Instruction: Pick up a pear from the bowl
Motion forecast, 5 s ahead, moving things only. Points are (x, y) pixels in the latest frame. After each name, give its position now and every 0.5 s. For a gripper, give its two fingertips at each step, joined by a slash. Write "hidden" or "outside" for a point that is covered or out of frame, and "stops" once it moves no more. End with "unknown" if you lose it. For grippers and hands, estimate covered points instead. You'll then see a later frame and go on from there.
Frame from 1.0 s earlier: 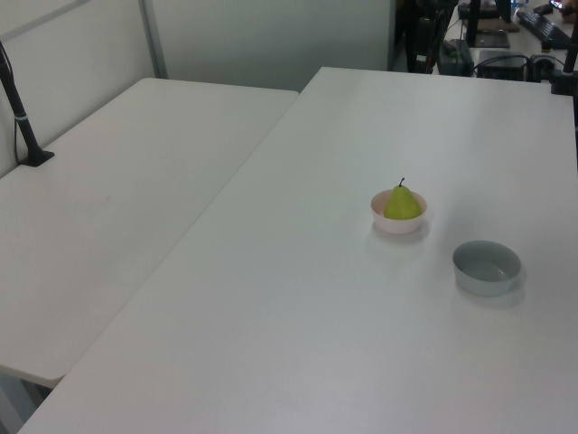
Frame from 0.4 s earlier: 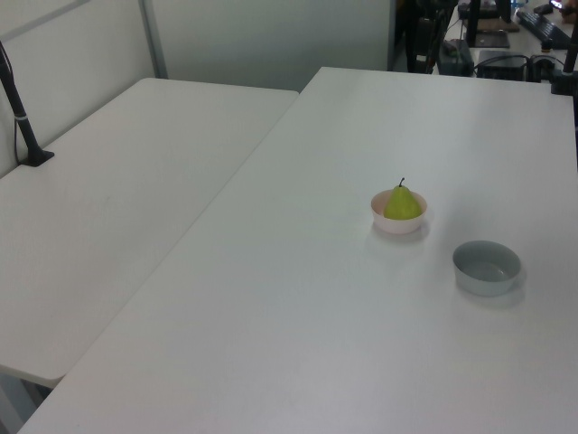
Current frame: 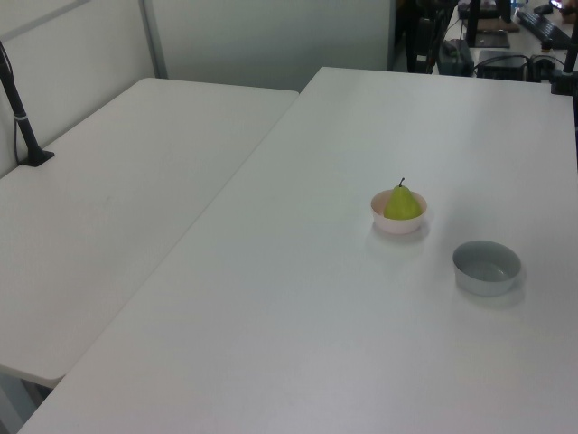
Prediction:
green pear: (402, 205) (402, 205) (402, 205) (402, 205) (402, 205) (401, 204) (398, 176) (400, 124) (409, 88) (421, 79) (419, 105)
gripper: (432, 58)/(421, 73) (422, 74)/(420, 91) (410, 125)/(412, 146) (408, 165)/(411, 187) (402, 189)/(404, 211) (402, 195)/(403, 211) (398, 174)/(397, 189) (404, 108)/(401, 122) (410, 80)/(406, 92) (427, 69)/(425, 80) (423, 98)/(421, 109)

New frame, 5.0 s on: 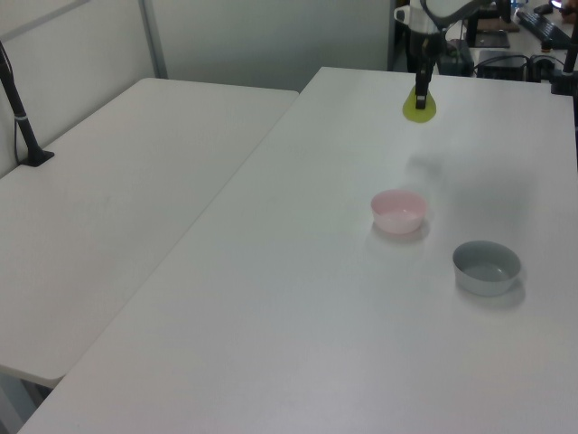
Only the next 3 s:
green pear: (419, 106) (417, 133) (419, 138) stops
gripper: (423, 98)/(421, 109) (421, 124)/(419, 136) (423, 130)/(420, 141) (425, 100)/(417, 116) (442, 49)/(431, 65) (440, 50)/(431, 65) (434, 56)/(425, 71)

